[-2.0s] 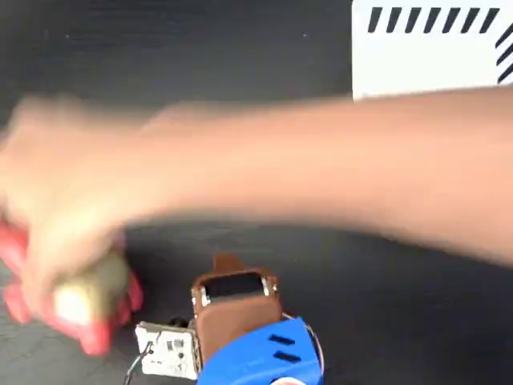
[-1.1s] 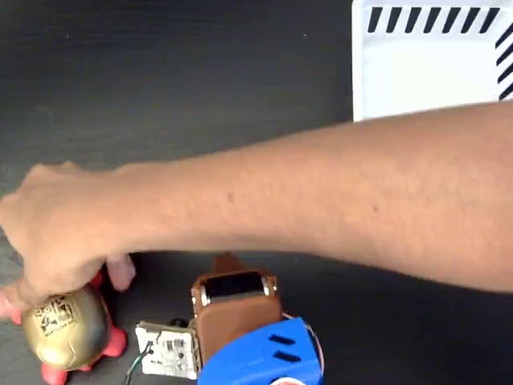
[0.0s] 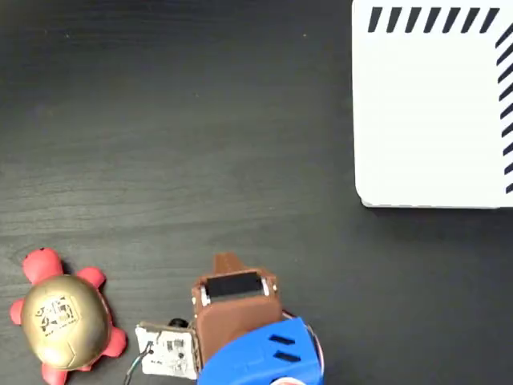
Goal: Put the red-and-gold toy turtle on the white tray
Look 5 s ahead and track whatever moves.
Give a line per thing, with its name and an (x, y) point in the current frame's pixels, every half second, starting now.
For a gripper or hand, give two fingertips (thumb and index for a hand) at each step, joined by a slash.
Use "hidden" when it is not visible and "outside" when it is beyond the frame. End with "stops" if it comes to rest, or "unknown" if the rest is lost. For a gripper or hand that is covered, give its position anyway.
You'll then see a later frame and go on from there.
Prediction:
red-and-gold toy turtle: (67, 318) (67, 318) (67, 318) (67, 318) (67, 318) (45, 279) (49, 287) stops
hand on the left: outside outside outside outside (79, 379)/(19, 286) (32, 340)/(10, 245) outside outside outside outside outside

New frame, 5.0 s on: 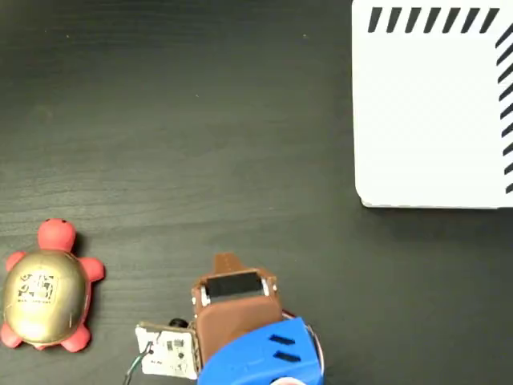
robot gripper: (231, 255)/(222, 256) (227, 253)/(217, 254) (222, 251)/(213, 252) (208, 247)/(198, 247) (152, 233)/(141, 227) (113, 256)/(85, 231) (87, 278)/(40, 237) (86, 282)/(25, 238) (84, 288)/(14, 248) (83, 301)/(8, 261) (93, 301)/(15, 262)

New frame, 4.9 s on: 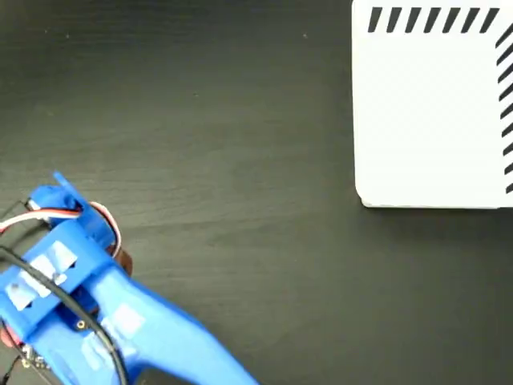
red-and-gold toy turtle: (50, 289) (50, 289) hidden (63, 286) (63, 279) (61, 232) (103, 165) (202, 130) (302, 95) (383, 65) (400, 63)
robot gripper: (92, 301)/(14, 261) (96, 305)/(17, 268) (95, 308)/(15, 274) (94, 308)/(23, 277) (92, 302)/(32, 271) (88, 259)/(31, 217) (120, 200)/(75, 139) (210, 163)/(185, 100) (301, 127)/(295, 62) (374, 97)/(385, 29) (390, 95)/(404, 27)

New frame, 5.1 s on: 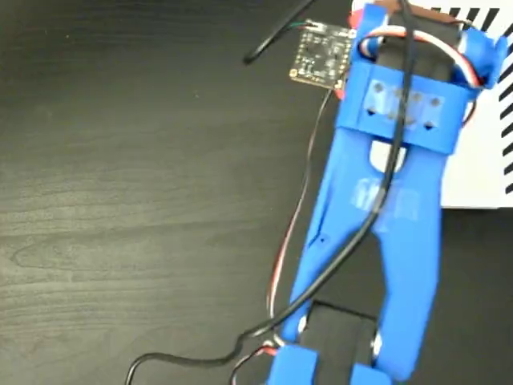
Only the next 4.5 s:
red-and-gold toy turtle: (402, 63) (406, 64) (432, 82) stops
robot gripper: (392, 95)/(406, 27) (396, 96)/(410, 29) (419, 112)/(437, 49) (421, 116)/(442, 45) (420, 118)/(442, 37) (392, 90)/(407, 17) (259, 123)/(257, 88) (226, 170)/(218, 154) (231, 222)/(222, 216) (235, 257)/(225, 257)

